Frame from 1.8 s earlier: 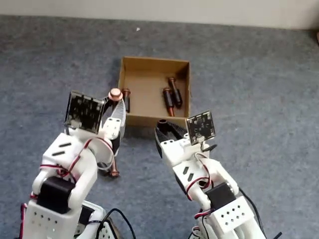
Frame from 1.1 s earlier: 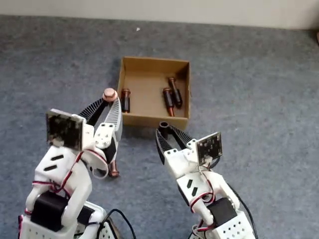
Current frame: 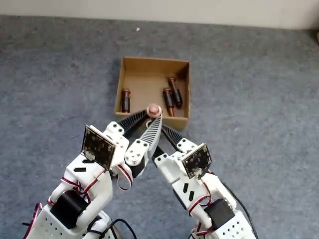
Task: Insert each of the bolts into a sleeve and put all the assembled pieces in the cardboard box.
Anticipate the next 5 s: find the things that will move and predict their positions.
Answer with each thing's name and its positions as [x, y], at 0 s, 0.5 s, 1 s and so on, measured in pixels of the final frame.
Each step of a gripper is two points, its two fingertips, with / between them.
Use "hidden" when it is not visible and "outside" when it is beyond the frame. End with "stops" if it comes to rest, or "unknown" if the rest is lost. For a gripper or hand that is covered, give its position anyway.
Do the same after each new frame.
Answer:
copper bolt: [154, 113] [147, 107] [150, 111] [151, 118] [151, 125] [156, 127] [165, 127] [177, 122] [172, 98] [161, 90] [134, 103]
black sleeve: [151, 128] [152, 128] hidden hidden [151, 131] [155, 131] [165, 131] [177, 126] [172, 101] [161, 91] [133, 106]
left gripper: [148, 111]/[161, 114] [142, 105]/[155, 106] [144, 109]/[157, 111] [144, 113]/[160, 118] [143, 117]/[162, 126] [134, 121]/[149, 128] [111, 129]/[120, 131] [82, 140]/[91, 141] [78, 141]/[87, 142] [72, 141]/[81, 142] [66, 142]/[75, 142]
right gripper: [148, 132]/[158, 124] [148, 132]/[158, 124] [148, 132]/[158, 124] [148, 132]/[158, 125] [148, 132]/[158, 125] [150, 131]/[162, 124] [159, 130]/[172, 124] [170, 126]/[182, 121] [166, 101]/[178, 97] [161, 88]/[174, 85] [156, 92]/[172, 88]

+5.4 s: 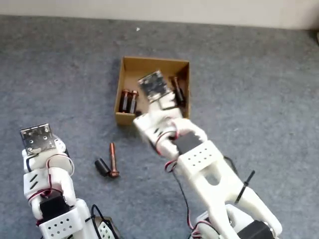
copper bolt: [114, 161] hidden hidden hidden hidden hidden hidden hidden [140, 150] stops
black sleeve: [103, 167] [103, 167] hidden hidden hidden hidden hidden hidden hidden [176, 132] [190, 126]
left gripper: [49, 144]/[58, 142] [43, 146]/[53, 144] [43, 146]/[53, 144] [43, 146]/[53, 144] [43, 146]/[53, 144] [43, 146]/[52, 144] [43, 146]/[53, 144] [43, 146]/[53, 144] [43, 146]/[53, 144] [43, 146]/[53, 144] [64, 138]/[75, 140]
right gripper: [138, 113]/[152, 107] [103, 163]/[112, 153] [100, 168]/[110, 157] [100, 170]/[110, 159] [104, 169]/[113, 159] [108, 168]/[116, 159] [110, 167]/[118, 159] [121, 161]/[129, 154] [140, 139]/[150, 133] [165, 134]/[177, 130] [184, 127]/[196, 126]

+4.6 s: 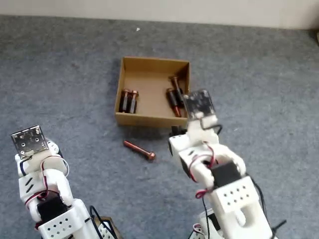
copper bolt: [140, 150] [140, 150] [140, 150] [140, 150] [140, 150] [140, 150] [140, 150] [140, 150] hidden [142, 126] [135, 114]
black sleeve: [176, 132] [193, 125] [203, 121] [207, 121] [210, 121] [210, 121] [210, 121] [211, 122] [211, 123] [204, 122] [186, 126]
left gripper: [43, 146]/[53, 144] [69, 136]/[80, 139] [92, 134]/[103, 143] [108, 137]/[114, 153] [125, 138]/[125, 156] [139, 140]/[136, 155] [144, 144]/[140, 155] [143, 145]/[141, 153] [140, 139]/[141, 147] [136, 129]/[143, 136] [128, 112]/[141, 116]
right gripper: [171, 134]/[182, 130] [187, 125]/[199, 125] [196, 121]/[209, 121] [200, 120]/[213, 121] [204, 119]/[216, 121] [204, 119]/[216, 121] [204, 119]/[216, 121] [204, 120]/[217, 122] [205, 122]/[217, 123] [197, 122]/[210, 122] [179, 127]/[192, 125]

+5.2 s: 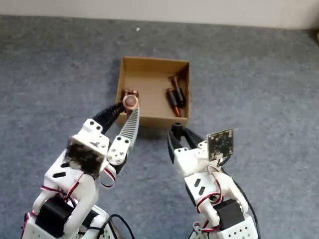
copper bolt: [131, 105] [148, 108] [149, 108] [151, 112] [157, 115] [159, 121] [174, 121] [175, 126] [180, 128] [183, 115] [174, 90]
black sleeve: [177, 129] [159, 129] [156, 130] [157, 126] [158, 125] [159, 127] [174, 125] [175, 129] [180, 132] [183, 119] [174, 92]
left gripper: [124, 104]/[138, 106] [142, 106]/[156, 108] [143, 106]/[157, 108] [145, 111]/[159, 113] [152, 117]/[165, 120] [153, 119]/[167, 128] [124, 117]/[141, 122] [98, 125]/[108, 132] [94, 125]/[101, 132] stops
right gripper: [170, 131]/[183, 128] [153, 131]/[164, 123] [149, 132]/[160, 123] [151, 129]/[163, 120] [154, 125]/[165, 117] [154, 126]/[166, 118] [167, 123]/[180, 117] [168, 127]/[181, 122] [173, 130]/[186, 125] [176, 118]/[189, 114] [166, 92]/[180, 89]

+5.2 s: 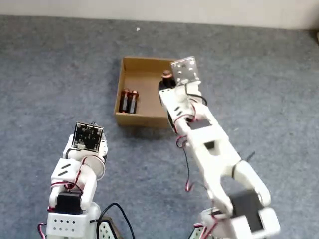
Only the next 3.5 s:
copper bolt: [169, 83] [162, 93] [159, 97] stops
black sleeve: [169, 84] [163, 97] [160, 102] stops
left gripper: [94, 123]/[101, 130] [94, 123]/[101, 130] [94, 123]/[101, 130] [94, 123]/[101, 130] [93, 130]/[101, 135] [89, 155]/[98, 158] [87, 166]/[96, 169] [87, 166]/[96, 169]
right gripper: [161, 83]/[174, 81] [157, 88]/[171, 84] [165, 107]/[176, 104] [180, 130]/[185, 129] [190, 139]/[195, 138] [191, 165]/[198, 163] [191, 170]/[199, 169] [191, 170]/[199, 169]

